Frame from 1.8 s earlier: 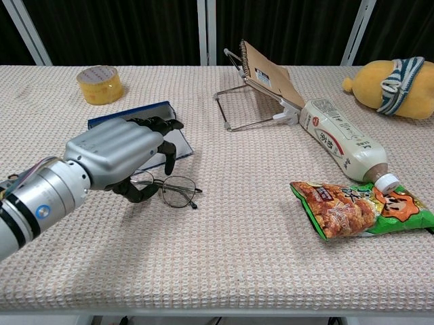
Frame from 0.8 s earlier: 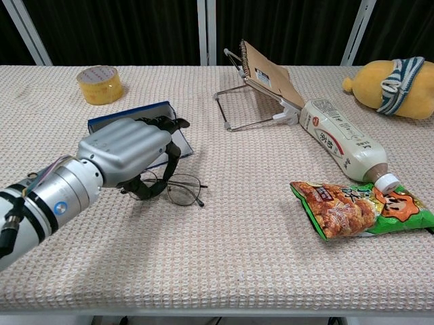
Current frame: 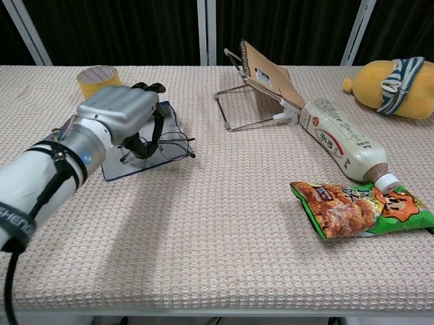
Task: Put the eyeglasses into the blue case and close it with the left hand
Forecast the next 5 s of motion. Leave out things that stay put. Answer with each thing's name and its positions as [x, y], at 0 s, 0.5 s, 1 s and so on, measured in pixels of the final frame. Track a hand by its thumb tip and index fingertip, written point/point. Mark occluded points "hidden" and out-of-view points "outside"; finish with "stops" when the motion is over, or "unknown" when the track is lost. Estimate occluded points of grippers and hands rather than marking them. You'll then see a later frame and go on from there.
round wire-frame eyeglasses: [157, 148] [144, 134] [133, 131] [136, 131] [136, 131] [136, 131] [137, 126] [138, 120] stops
left robot hand: [153, 147]/[155, 141] [140, 135]/[142, 128] [129, 131]/[131, 125] [138, 125]/[141, 110] [148, 137]/[143, 119] [148, 143]/[137, 129] [148, 144]/[135, 126] [149, 145]/[134, 122] [163, 158]/[146, 138] [163, 165]/[144, 149] [157, 167]/[141, 146]

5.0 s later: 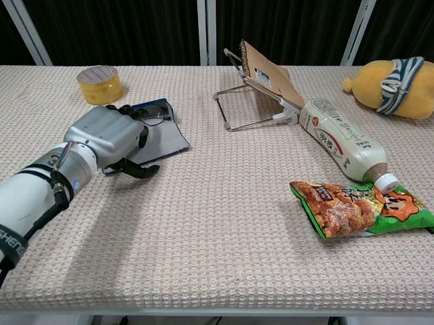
blue glasses case: [138, 135] [138, 132] [142, 130] [141, 133] [136, 132] [143, 131] [148, 132] [149, 134] [149, 134] [149, 134] [144, 137]
left robot hand: [157, 167]/[141, 146] [139, 158]/[139, 141] [132, 145]/[138, 134] [121, 137]/[125, 124] [118, 128]/[122, 115] [132, 125]/[139, 108] [141, 123]/[153, 89] [148, 120]/[163, 63] [127, 150]/[172, 98] [123, 149]/[168, 106] [123, 144]/[149, 118]

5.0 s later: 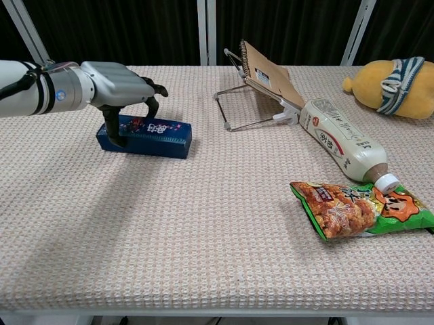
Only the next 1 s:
left robot hand: [123, 144]/[149, 118] [117, 144]/[161, 110] [97, 123]/[140, 64]

